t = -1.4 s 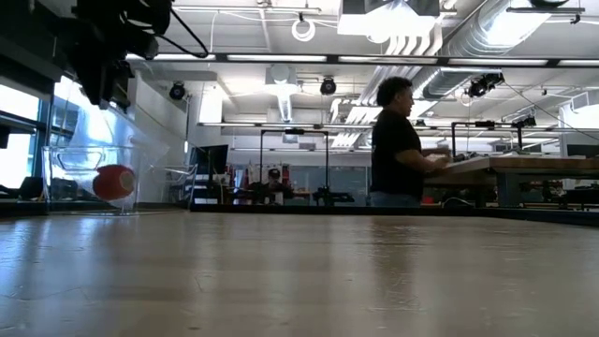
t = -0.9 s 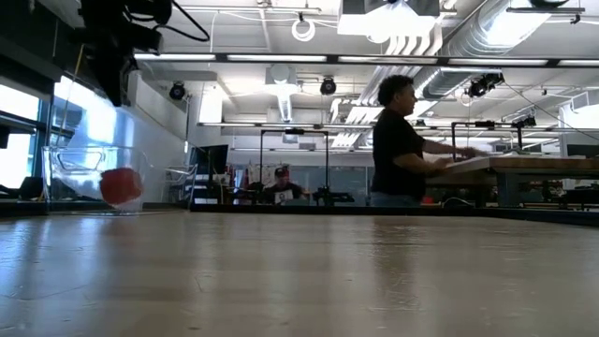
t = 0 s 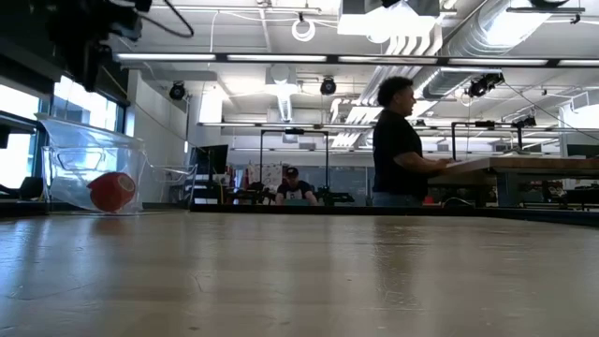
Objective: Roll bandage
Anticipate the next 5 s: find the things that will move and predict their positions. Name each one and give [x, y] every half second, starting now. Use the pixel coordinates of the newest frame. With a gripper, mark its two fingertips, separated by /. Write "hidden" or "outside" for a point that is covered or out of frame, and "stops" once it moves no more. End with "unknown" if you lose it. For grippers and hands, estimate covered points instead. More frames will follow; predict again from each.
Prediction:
left gripper: [91, 92]/[86, 89] [170, 14]/[168, 12] outside outside outside outside outside outside outside [162, 83]/[160, 81] [159, 89]/[157, 85]
right gripper: outside outside outside [461, 35]/[462, 32] [464, 51]/[466, 48] [469, 80]/[471, 76] stops

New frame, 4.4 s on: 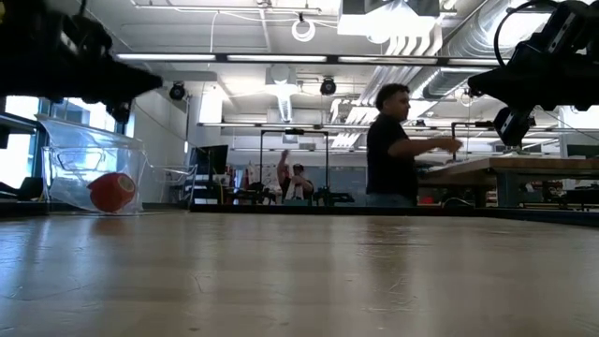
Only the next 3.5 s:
left gripper: [163, 82]/[161, 80] [160, 88]/[158, 84] [156, 93]/[154, 89] [145, 77]/[143, 73] [134, 61]/[132, 57] stops

